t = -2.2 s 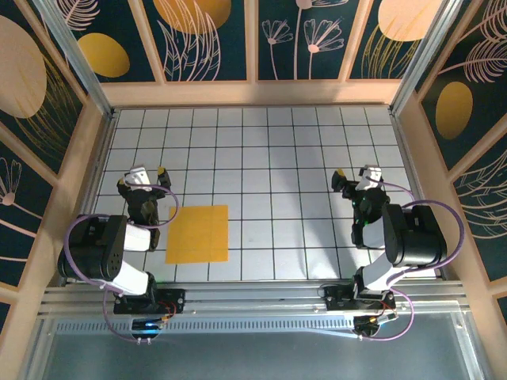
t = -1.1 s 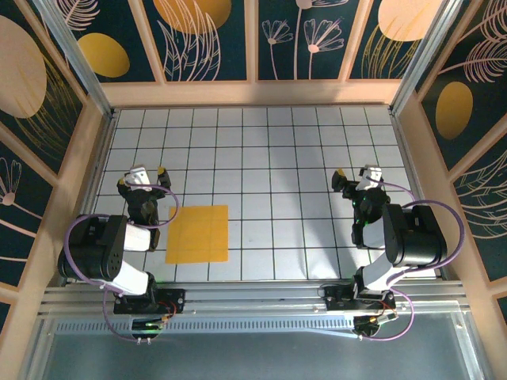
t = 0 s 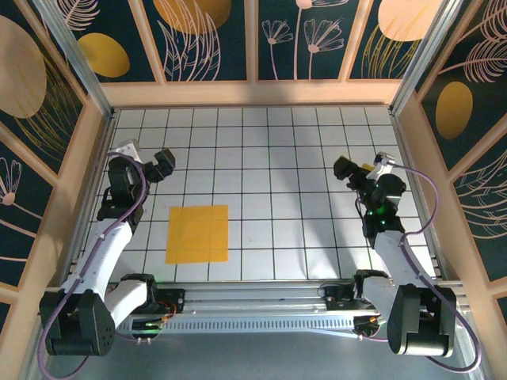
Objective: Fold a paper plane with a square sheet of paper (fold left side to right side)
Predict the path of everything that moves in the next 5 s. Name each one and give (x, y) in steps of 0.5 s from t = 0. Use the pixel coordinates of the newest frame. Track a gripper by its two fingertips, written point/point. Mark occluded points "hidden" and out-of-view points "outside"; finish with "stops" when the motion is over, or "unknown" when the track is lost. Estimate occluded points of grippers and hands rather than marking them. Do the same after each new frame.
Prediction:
orange square paper sheet: (198, 234) (198, 234) (203, 232) (224, 219) (244, 210) (256, 205) (256, 205) (256, 205) (256, 204) (256, 203) (258, 200)
robot's left gripper: (140, 162)/(165, 152) (192, 210)/(210, 201) (208, 227)/(226, 218) (231, 215)/(247, 206) (257, 203)/(274, 195) (262, 200)/(279, 191) (246, 185)/(261, 177) (238, 209)/(247, 205) (237, 214)/(246, 210) stops
robot's right gripper: (341, 157)/(362, 165) (316, 171)/(330, 182) (306, 169)/(321, 180) (307, 171)/(324, 182) (309, 173)/(328, 184) (311, 175)/(331, 187) (295, 172)/(319, 178) (266, 180)/(291, 180) (260, 185)/(284, 183) (255, 194)/(278, 190) (257, 199)/(271, 196)

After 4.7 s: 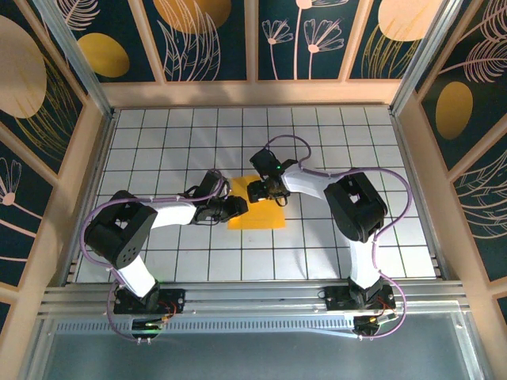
orange square paper sheet: (256, 203) (259, 198) (263, 192) (279, 168) (262, 168) (256, 168) (257, 175) (255, 193) (253, 204) (252, 204) (258, 203)
robot's left gripper: (239, 213)/(246, 210) (238, 212)/(247, 207) (214, 191)/(226, 182) (219, 168)/(227, 167) (240, 161)/(243, 168) (243, 166)/(245, 169) (244, 170)/(244, 170) (243, 189)/(243, 189) (238, 205)/(238, 205) (236, 205)/(239, 204) (243, 200)/(252, 196)
robot's right gripper: (255, 197)/(276, 193) (257, 200)/(267, 198) (267, 188)/(273, 189) (275, 167)/(277, 168) (262, 167)/(262, 167) (264, 164)/(265, 164) (269, 164)/(271, 164) (282, 167)/(293, 170) (275, 191)/(279, 193) (275, 199)/(277, 199) (275, 199)/(276, 200)

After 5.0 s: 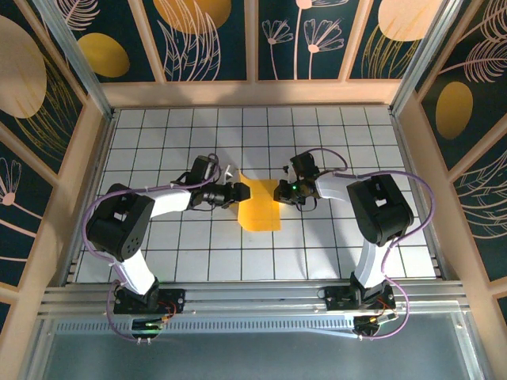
robot's left gripper: (243, 200)/(252, 196) (257, 197)/(267, 193) (258, 200)/(267, 196) (259, 200)/(263, 198) (258, 199)/(262, 198) (259, 199)/(262, 198) (253, 197)/(262, 194) (243, 196)/(254, 193) (246, 205)/(257, 201) stops
robot's right gripper: (275, 199)/(276, 200) (274, 199)/(275, 199) (273, 199)/(274, 199) (274, 199)/(276, 200) (285, 191)/(292, 194) (267, 197)/(273, 200) (271, 200)/(271, 200) (274, 204)/(275, 204) (273, 205)/(273, 205) (273, 202)/(278, 204) (287, 187)/(296, 191)

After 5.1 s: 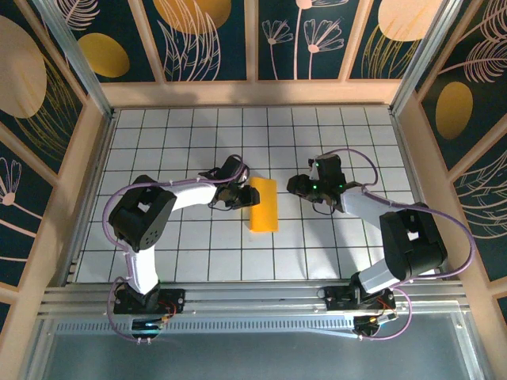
robot's left gripper: (248, 204)/(257, 202) (248, 204)/(258, 202) (248, 204)/(259, 203) (248, 204)/(259, 203) (248, 204)/(259, 203) (248, 204)/(259, 203) (248, 204)/(259, 203) (248, 204)/(258, 203) (247, 195)/(256, 194) (261, 200)/(262, 200) (257, 208)/(257, 208)
robot's right gripper: (289, 187)/(298, 190) (291, 189)/(299, 192) (291, 189)/(299, 192) (290, 189)/(299, 192) (290, 189)/(299, 192) (287, 191)/(293, 194) (271, 203)/(271, 203) (269, 207)/(269, 208) stops

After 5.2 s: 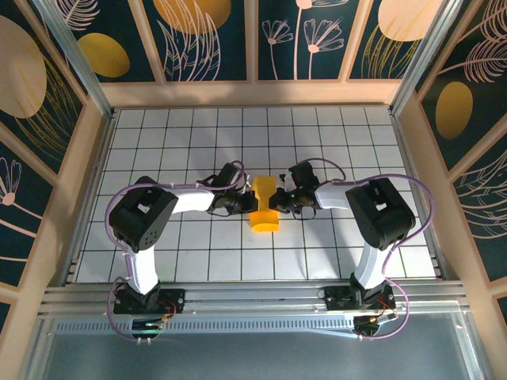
robot's left gripper: (256, 208)/(256, 208) (243, 206)/(243, 206) (260, 206)/(260, 206) (258, 209)/(258, 209) (258, 208)/(258, 208) (258, 208)/(258, 208) (256, 212)/(256, 212) (252, 223)/(252, 223) (261, 214)/(261, 214) (260, 220)/(260, 220) (255, 232)/(255, 232)
robot's right gripper: (270, 208)/(270, 208) (270, 208)/(270, 208) (270, 208)/(270, 208) (269, 207)/(270, 207) (268, 199)/(268, 199) (260, 195)/(260, 195) stops

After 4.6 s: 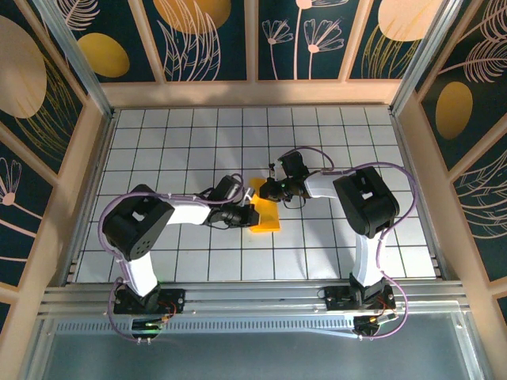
robot's left gripper: (259, 223)/(259, 223) (253, 234)/(253, 234) (255, 209)/(255, 209) (258, 213)/(258, 213) (260, 216)/(260, 216) (261, 216)/(261, 216) (262, 208)/(262, 208) (261, 208)/(261, 208) (259, 207)/(259, 207) (249, 193)/(249, 193) (240, 178)/(240, 178)
robot's right gripper: (260, 196)/(260, 196) (260, 196)/(260, 196) (260, 196)/(260, 196) (260, 196)/(260, 196) (268, 192)/(269, 192) (270, 223)/(270, 223) stops

